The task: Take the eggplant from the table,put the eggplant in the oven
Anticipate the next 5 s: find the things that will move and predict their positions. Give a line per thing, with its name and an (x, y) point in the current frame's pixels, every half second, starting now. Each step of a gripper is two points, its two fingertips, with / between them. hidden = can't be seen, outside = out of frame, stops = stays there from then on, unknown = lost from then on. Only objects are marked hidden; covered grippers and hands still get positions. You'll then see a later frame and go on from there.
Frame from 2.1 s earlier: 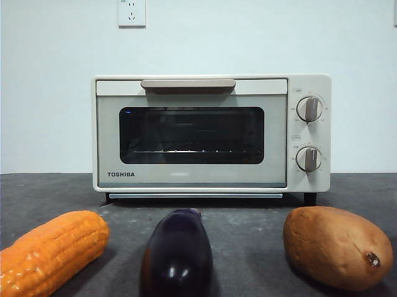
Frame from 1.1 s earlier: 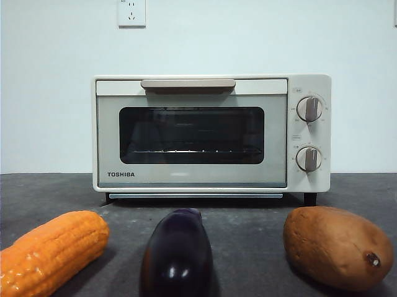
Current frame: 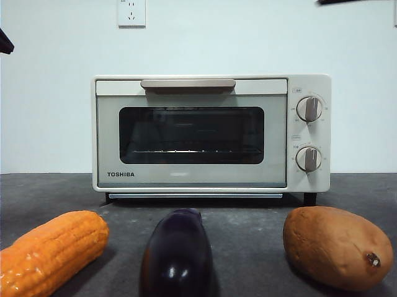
purple eggplant: (177, 257) (177, 257) (189, 258) (232, 178) (279, 3) hidden hidden hidden hidden (209, 84) (211, 139)
oven door with glass window: (192, 132) (192, 132) (192, 132) (192, 132) (192, 132) (191, 132) (189, 146) (185, 198) (185, 202) stops
left gripper: (14, 48)/(11, 53) (14, 48)/(11, 53) (13, 48)/(10, 54) (45, 46)/(41, 52) (125, 42)/(122, 47) (180, 67)/(176, 71) (181, 73)/(176, 77) (137, 52)/(130, 57) (34, 92)/(28, 97) (6, 127)/(3, 132) (8, 124)/(4, 129)
right gripper: (298, 0)/(317, 3) (174, 63)/(236, 114) (143, 209)/(210, 213) (161, 251)/(214, 239) outside outside outside outside outside (178, 84)/(184, 94) (186, 137)/(194, 148)

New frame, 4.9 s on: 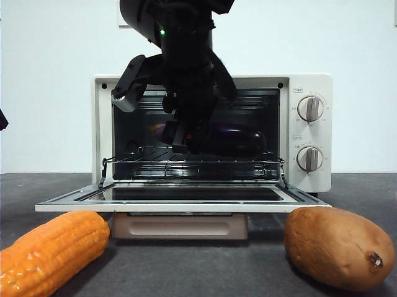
purple eggplant: (212, 139) (208, 141) (206, 142) (206, 142) (207, 142) (207, 137) (205, 133) stops
oven door with glass window: (185, 202) (185, 202) (185, 202) (185, 202) (186, 200) (189, 173) (193, 138) (193, 132) stops
left gripper: (8, 124)/(4, 129) (9, 123)/(5, 128) (19, 155)/(14, 161) (41, 213)/(36, 219) (58, 219)/(53, 227) (80, 182)/(76, 188) (106, 112)/(104, 117) (99, 74)/(96, 79) (62, 80)/(58, 85) (23, 109)/(20, 115) outside
right gripper: (187, 138)/(195, 148) (181, 135)/(189, 148) (166, 130)/(175, 145) outside outside outside outside outside (368, 107)/(375, 112) (368, 127)/(372, 134) (368, 127)/(372, 134)

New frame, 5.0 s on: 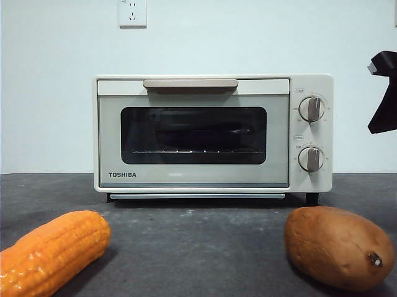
right gripper: (368, 127)/(372, 134) (368, 125)/(372, 132) (382, 95)/(385, 100) outside outside outside outside outside outside outside outside

